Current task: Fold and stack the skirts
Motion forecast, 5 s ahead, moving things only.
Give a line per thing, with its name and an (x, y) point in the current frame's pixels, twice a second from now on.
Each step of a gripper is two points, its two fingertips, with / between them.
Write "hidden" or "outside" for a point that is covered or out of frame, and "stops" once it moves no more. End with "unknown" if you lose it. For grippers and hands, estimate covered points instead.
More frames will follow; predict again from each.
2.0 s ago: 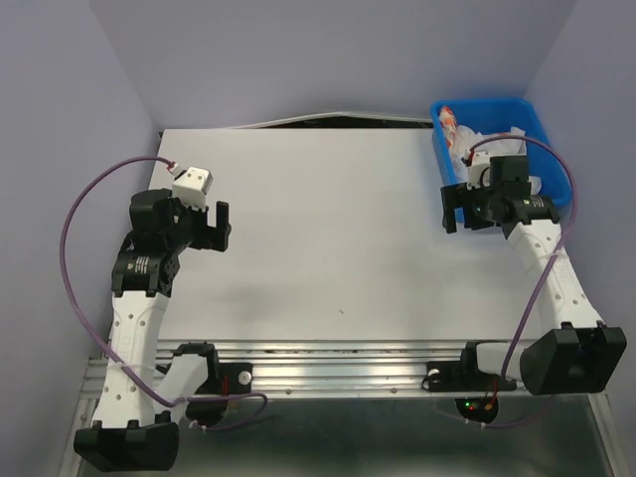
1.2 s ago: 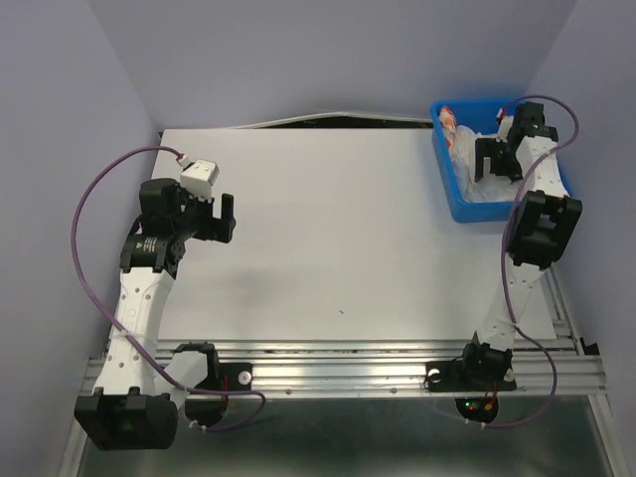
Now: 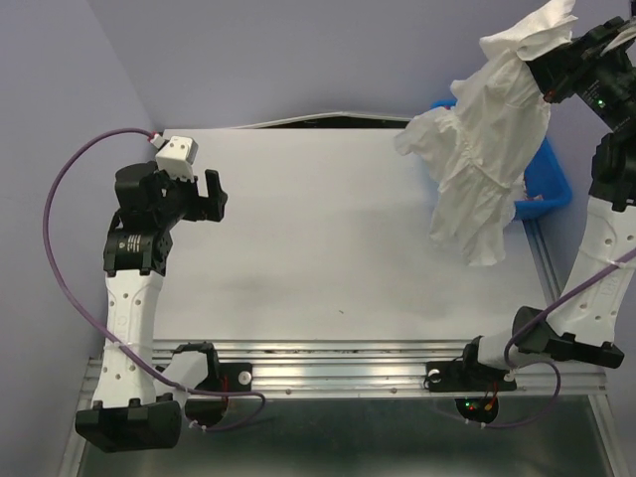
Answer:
white ruffled skirt: (487, 141) (358, 253) (355, 276) (355, 276) (355, 276) (356, 274) (356, 266) (350, 250) (359, 235) stops
robot's left gripper: (190, 188)/(226, 194) (196, 188)/(231, 201) (215, 225)/(240, 252) (258, 267)/(258, 299) (285, 288)/(278, 308) (290, 299)/(290, 299) (290, 286)/(290, 286) (295, 249)/(295, 249) (305, 190)/(305, 190) (279, 191)/(298, 208) (295, 240)/(309, 258)
robot's right gripper: (530, 41)/(530, 41) (377, 169)/(377, 169) (370, 226)/(389, 218) (411, 240)/(431, 217) (439, 323)/(445, 296) (426, 329)/(424, 302) (421, 316)/(421, 316) (412, 270)/(412, 270) (416, 219)/(416, 219) (409, 210)/(424, 206) (398, 261)/(408, 243)

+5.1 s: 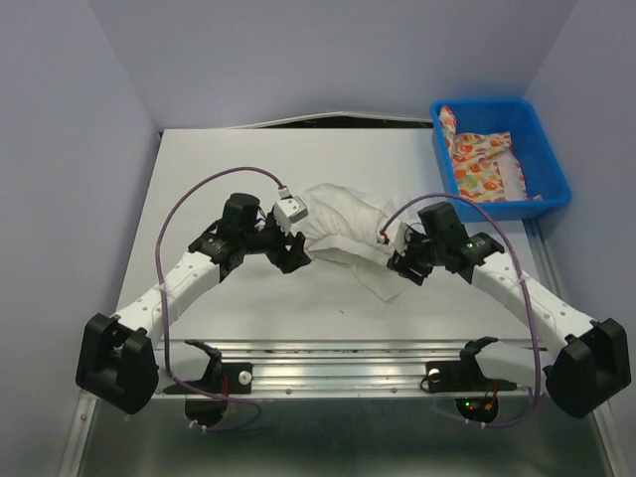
white ruffled skirt: (358, 236) (358, 236) (358, 236) (353, 229) (361, 237) (363, 246) (357, 255) (345, 262) (342, 265) (345, 265) (348, 267)
robot's left gripper: (298, 242)/(311, 260) (292, 242)/(306, 257) (292, 239)/(306, 254) (290, 239)/(304, 255) (289, 232)/(301, 246) (312, 250)/(321, 273) (290, 267)/(290, 267) (272, 250)/(272, 250) (260, 206)/(269, 234) (297, 251)/(295, 280) (308, 258)/(308, 268)
robot's right gripper: (398, 273)/(405, 253) (393, 283)/(391, 261) (383, 273)/(381, 262) (373, 223)/(373, 223) (367, 176)/(367, 176) (374, 193)/(374, 193) (395, 226)/(395, 226) (391, 263)/(391, 263) stops

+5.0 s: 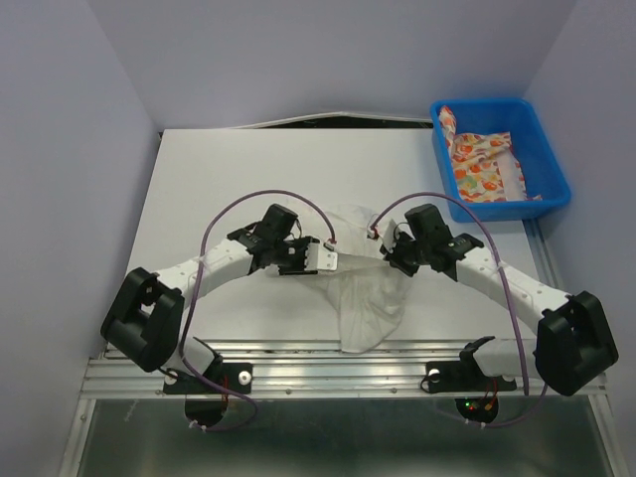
white ruffled skirt: (348, 267) (344, 260) (346, 261) (346, 261) (340, 232) (329, 178) (318, 219) (331, 284) (321, 213) (321, 158) (323, 195)
robot's left gripper: (308, 258)/(308, 268) (302, 233)/(302, 233) (304, 242)/(304, 242) (304, 244)/(304, 244) (300, 239)/(300, 239) (271, 142)/(271, 142) (263, 191)/(263, 191) (259, 234)/(259, 234) (277, 170)/(277, 170) (273, 105)/(273, 105) (274, 225)/(274, 225)
robot's right gripper: (390, 263)/(390, 263) (401, 252)/(413, 237) (385, 253)/(395, 238) (380, 271)/(386, 260) (382, 266)/(382, 266) (410, 131)/(410, 131) (416, 170)/(416, 170) (420, 207)/(420, 207) (386, 149)/(386, 149) (379, 107)/(379, 107) (377, 231)/(377, 231)

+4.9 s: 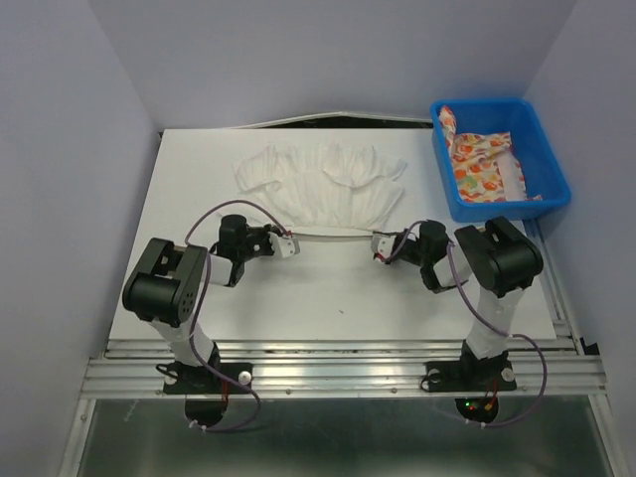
white ruffled skirt: (322, 191) (331, 225) (331, 228) (328, 230) (324, 247) (322, 273) (316, 276) (316, 276) (316, 276) (313, 271) (313, 269)
robot's left gripper: (275, 227)/(275, 227) (261, 237)/(262, 256) (260, 246)/(262, 261) (291, 187)/(295, 192) (278, 246)/(279, 248) (294, 270)/(295, 277) (296, 185)/(306, 204) (316, 159)/(326, 179) (316, 196)/(317, 203) (299, 184)/(299, 184) (291, 189)/(293, 199)
robot's right gripper: (376, 230)/(376, 230) (392, 254)/(392, 241) (401, 266)/(404, 238) (377, 221)/(386, 214) (383, 233)/(395, 223) (343, 234)/(352, 217) (376, 188)/(398, 174) (373, 218)/(393, 208) (378, 230)/(380, 229) (374, 216)/(374, 216) (375, 217)/(375, 217)

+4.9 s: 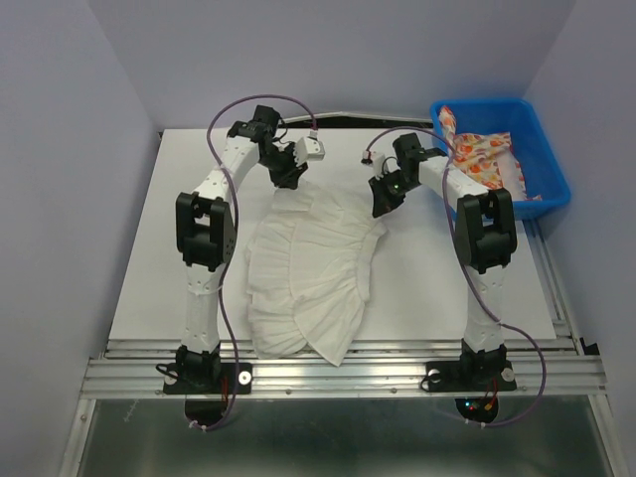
white ruffled skirt: (312, 269) (314, 266) (315, 265) (317, 263) (317, 262) (317, 257) (323, 225) (332, 232) (326, 227) (322, 220) (329, 232)
robot's left gripper: (296, 183)/(297, 188) (288, 196)/(292, 209) (290, 200)/(292, 207) (285, 181)/(289, 195) (293, 172)/(298, 191) (299, 199)/(299, 199) (290, 159)/(290, 159) (272, 230)/(272, 230) (269, 205)/(269, 205) (272, 184)/(272, 184) (311, 253)/(311, 253)
robot's right gripper: (374, 216)/(374, 216) (375, 211)/(375, 211) (366, 201)/(377, 190) (382, 202)/(394, 197) (378, 219)/(385, 216) (382, 217)/(382, 217) (386, 167)/(386, 167) (372, 228)/(372, 228) (368, 180)/(368, 180) (359, 154)/(359, 154) (376, 202)/(376, 202)

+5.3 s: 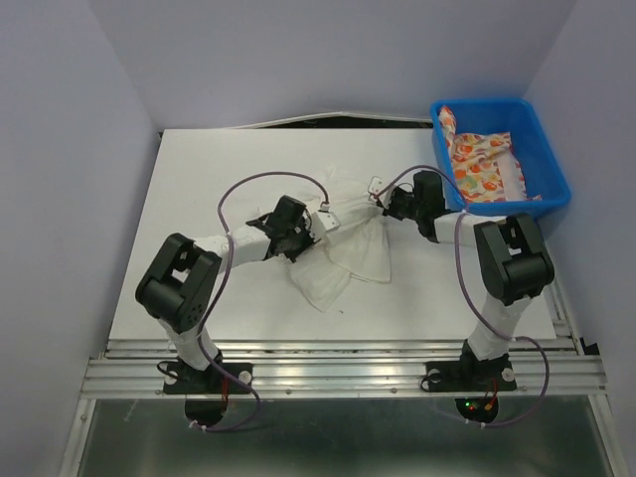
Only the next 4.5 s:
white ruffled skirt: (333, 238) (321, 245) (312, 256) (307, 261) (304, 260) (292, 245) (297, 241) stops
robot's left gripper: (302, 249)/(302, 249) (280, 207)/(280, 207) (266, 266)/(266, 266) (262, 244)/(268, 265) (268, 264)/(269, 265) (275, 213)/(275, 213) (251, 186)/(266, 209) (281, 261)/(276, 291) (304, 264)/(295, 291) (301, 281)/(301, 281)
robot's right gripper: (379, 199)/(379, 199) (376, 194)/(376, 194) (359, 237)/(359, 237) (361, 220)/(369, 190) (328, 220)/(333, 207) (353, 264)/(359, 252) (340, 240)/(349, 225) (314, 247)/(323, 238) (313, 249)/(321, 241) (316, 253)/(324, 246)

